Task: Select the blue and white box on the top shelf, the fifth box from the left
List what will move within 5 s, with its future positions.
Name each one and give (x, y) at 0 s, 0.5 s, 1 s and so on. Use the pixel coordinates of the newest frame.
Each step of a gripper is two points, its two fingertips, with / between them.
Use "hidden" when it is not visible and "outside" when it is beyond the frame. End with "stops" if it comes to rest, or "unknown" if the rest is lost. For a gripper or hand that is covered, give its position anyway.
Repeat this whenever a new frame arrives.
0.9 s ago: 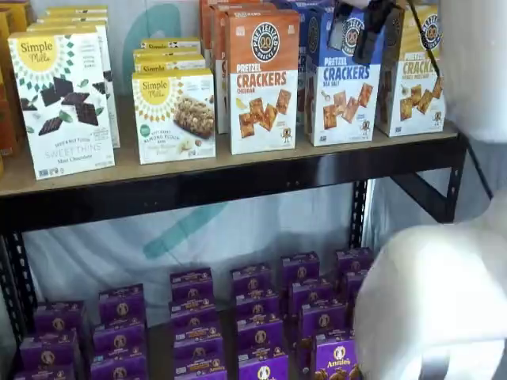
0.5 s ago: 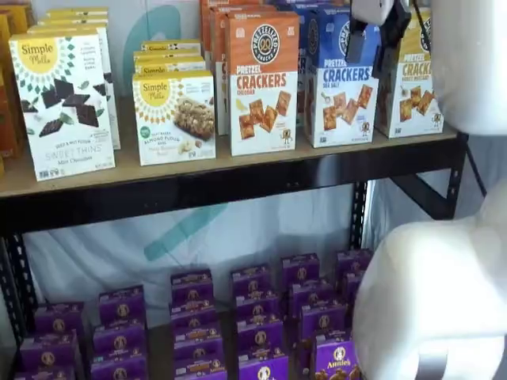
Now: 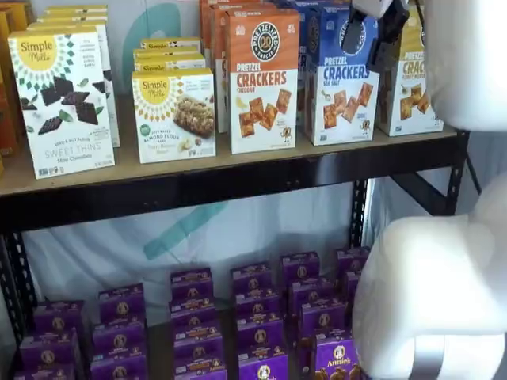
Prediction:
robot gripper: (349, 51)/(375, 70) (341, 26)/(364, 48) (333, 16)/(354, 38) (326, 7)/(345, 28) (322, 3)/(340, 25) (324, 8)/(342, 31) (329, 14)/(348, 37) (332, 19)/(351, 43) (336, 26)/(351, 45) (341, 35)/(350, 45) (343, 37)/(352, 46)

